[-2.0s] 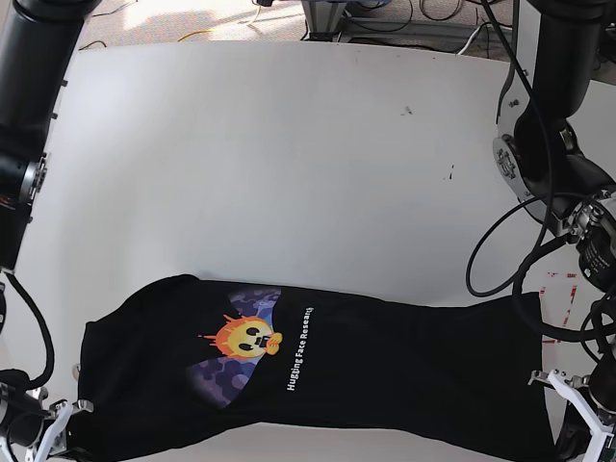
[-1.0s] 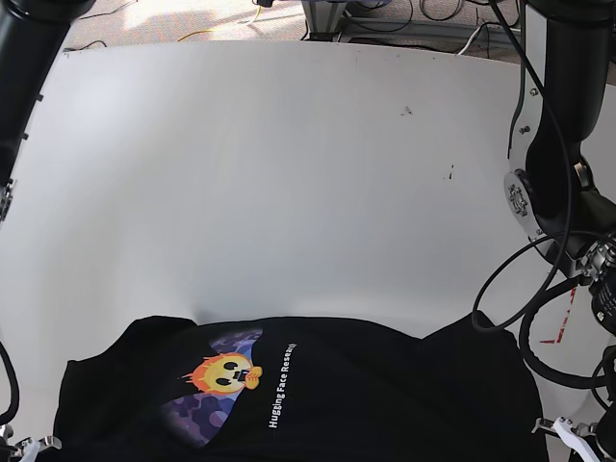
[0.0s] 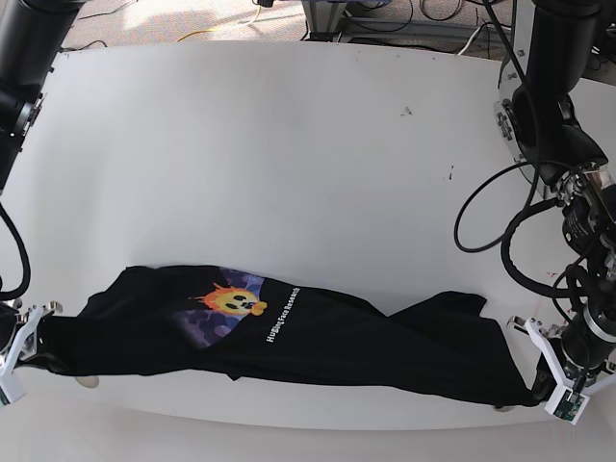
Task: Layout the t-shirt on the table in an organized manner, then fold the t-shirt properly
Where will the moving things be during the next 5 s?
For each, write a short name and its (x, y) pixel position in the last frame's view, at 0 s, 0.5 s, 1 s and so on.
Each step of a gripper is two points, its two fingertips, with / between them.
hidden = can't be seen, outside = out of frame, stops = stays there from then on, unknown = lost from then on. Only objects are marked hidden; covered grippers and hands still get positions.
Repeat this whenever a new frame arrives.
black t-shirt: (284, 339) (289, 305) (297, 271) (313, 243) (320, 208) (323, 186) (325, 180) (327, 175) stops
robot's left gripper: (535, 410)/(534, 409) (519, 343)/(518, 342) (518, 265)/(517, 265) (537, 204)/(536, 203) (543, 131)/(542, 131) (558, 104)/(557, 104) (560, 101)/(559, 100) (559, 101)/(558, 101) (573, 106)/(551, 96) (598, 131)/(564, 114) outside/(582, 214)
robot's right gripper: (67, 378)/(66, 378) (92, 303)/(91, 303) (116, 233)/(115, 233) (143, 163)/(142, 163) (158, 112)/(157, 112) (161, 71)/(161, 71) (167, 63)/(167, 63) (167, 73)/(167, 73) (175, 68)/(159, 75) (161, 97)/(118, 116) (172, 207)/(131, 225)

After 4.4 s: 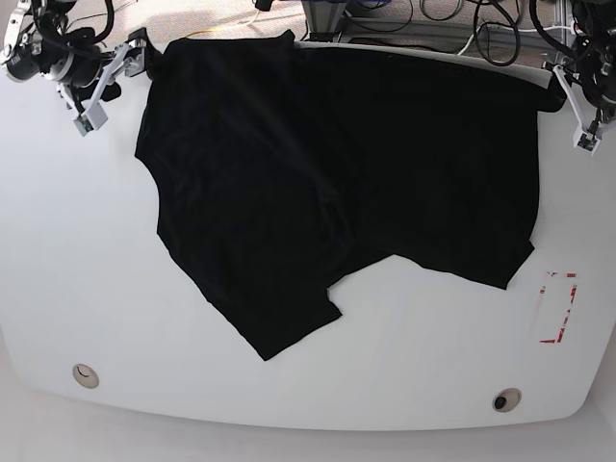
black t-shirt: (327, 173) (327, 173) (327, 173) (327, 173) (315, 177) (303, 181) (298, 183) stops
robot's left gripper: (592, 120)/(558, 103) outside/(584, 196) (598, 257)/(560, 243) (595, 252)/(557, 239) (593, 245)/(556, 231) (589, 243)/(559, 232) (553, 239)/(528, 228) (474, 198)/(450, 184) (479, 144)/(458, 129) (483, 116)/(462, 101) (487, 102)/(466, 88)
robot's right gripper: (167, 79)/(125, 97) (161, 190)/(119, 210) (208, 244)/(167, 262) (222, 258)/(212, 260) (220, 255)/(213, 257) (192, 264)/(184, 265) (178, 263)/(170, 264) (178, 263)/(171, 264) (179, 264)/(171, 265) (173, 263)/(165, 264) (151, 261)/(143, 262)

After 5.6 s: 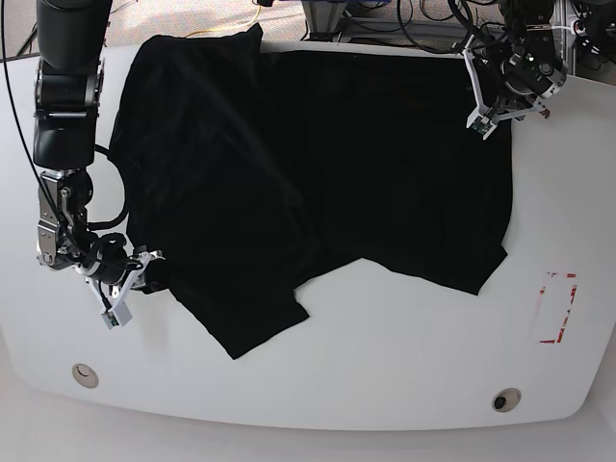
black t-shirt: (299, 174) (302, 174) (304, 174) (300, 174) (291, 175) (283, 176) (280, 179) (276, 182) stops
robot's left gripper: (489, 101)/(468, 87) (489, 101)/(469, 86) (490, 101)/(469, 86) (490, 101)/(469, 86) (491, 102)/(471, 87) (501, 124)/(478, 108) (549, 179)/(514, 159) (557, 231)/(519, 213) (511, 296)/(472, 282) (466, 319)/(428, 308) (440, 301)/(406, 293)
robot's right gripper: (164, 287)/(156, 288) (200, 263)/(193, 264) (211, 260)/(203, 261) (179, 258)/(171, 258) (162, 257)/(155, 257) (156, 258)/(149, 258) (155, 259)/(147, 259) (157, 260)/(149, 260) (161, 259)/(154, 259) stops

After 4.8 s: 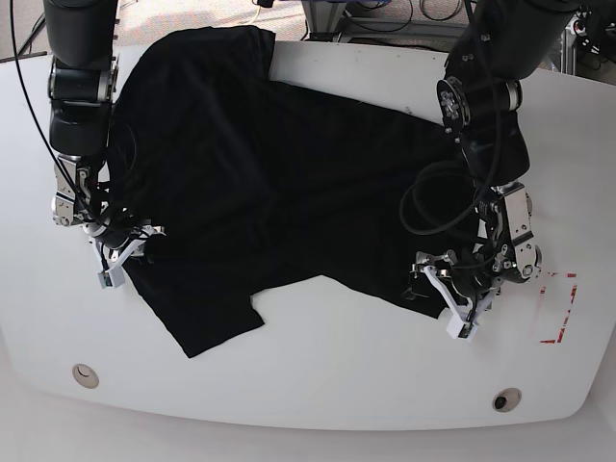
black t-shirt: (274, 184) (274, 184) (275, 184) (275, 184) (278, 186) (284, 182) (289, 178) stops
robot's left gripper: (443, 310)/(408, 302) (453, 301)/(418, 296) (452, 293)/(418, 286) (437, 287)/(424, 284) (434, 291)/(432, 290) (464, 289)/(462, 289) (485, 267)/(483, 266) (511, 283)/(473, 271) (513, 306)/(474, 288) (491, 244)/(452, 215) (498, 171)/(460, 143)
robot's right gripper: (163, 257)/(155, 257) (163, 257)/(156, 257) (163, 257)/(156, 257) (163, 257)/(155, 258) (163, 256)/(156, 256) (162, 255)/(155, 255) (157, 254)/(150, 254) (158, 256)/(150, 257) (169, 281)/(156, 284) (206, 240)/(182, 250) (212, 224)/(185, 236)

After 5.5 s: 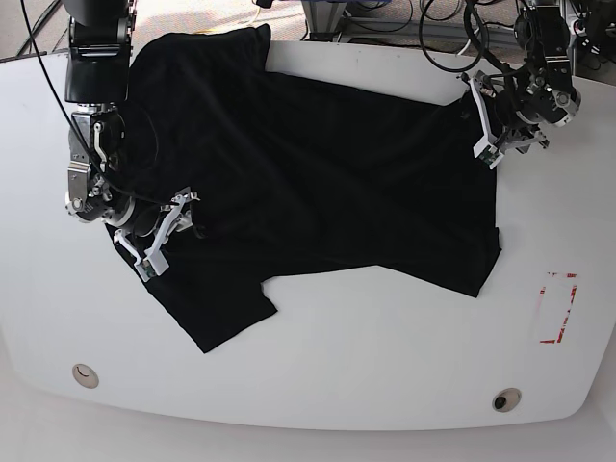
black t-shirt: (287, 177) (292, 175) (296, 172) (298, 173) (297, 175) (307, 167) (310, 166) (309, 166) (307, 168) (307, 165) (309, 163)
robot's left gripper: (487, 137)/(464, 120) (497, 128)/(477, 112) (498, 117)/(477, 101) (502, 105)/(482, 89) (508, 101)/(488, 85) (518, 96)/(496, 80) (520, 94)/(499, 78) (520, 95)/(499, 79) (520, 95)/(499, 79) (520, 95)/(499, 79) (521, 100)/(500, 84)
robot's right gripper: (210, 239)/(182, 251) (211, 262)/(184, 268) (251, 258)/(239, 261) (256, 262)/(247, 264) (228, 283)/(220, 283) (215, 298)/(205, 299) (267, 260)/(257, 264) (314, 253)/(304, 256) (292, 274)/(284, 275) (273, 304)/(264, 305) (282, 312)/(259, 319)

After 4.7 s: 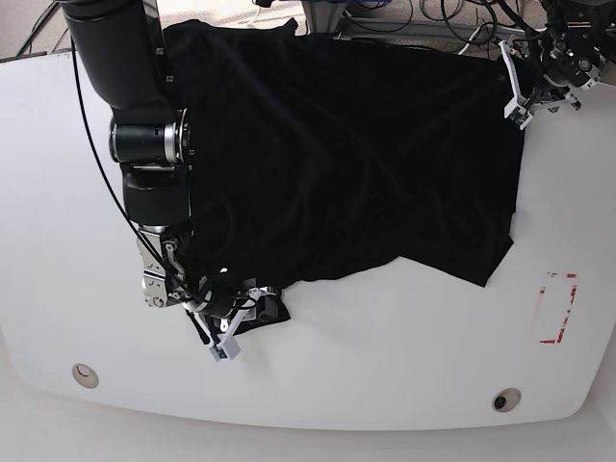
black t-shirt: (309, 163) (309, 163) (309, 165) (310, 167) (311, 167) (312, 166) (313, 166) (313, 166) (311, 171) (309, 186) (307, 198)
robot's left gripper: (520, 95)/(498, 79) (525, 111)/(500, 93) (538, 154)/(500, 127) (550, 160)/(512, 133) (551, 135)/(515, 105) (557, 176)/(520, 146) (548, 234)/(508, 208) (489, 205)/(477, 196) (478, 215)/(466, 207) (476, 224)/(465, 216) (476, 235)/(463, 226)
robot's right gripper: (273, 318)/(263, 319) (254, 288)/(225, 299) (192, 219)/(160, 229) (183, 185)/(151, 195) (181, 195)/(149, 203) (181, 205)/(149, 212) (209, 239)/(180, 245) (222, 220)/(220, 221) (211, 223)/(210, 223) (207, 249)/(205, 249) (207, 263)/(206, 263)

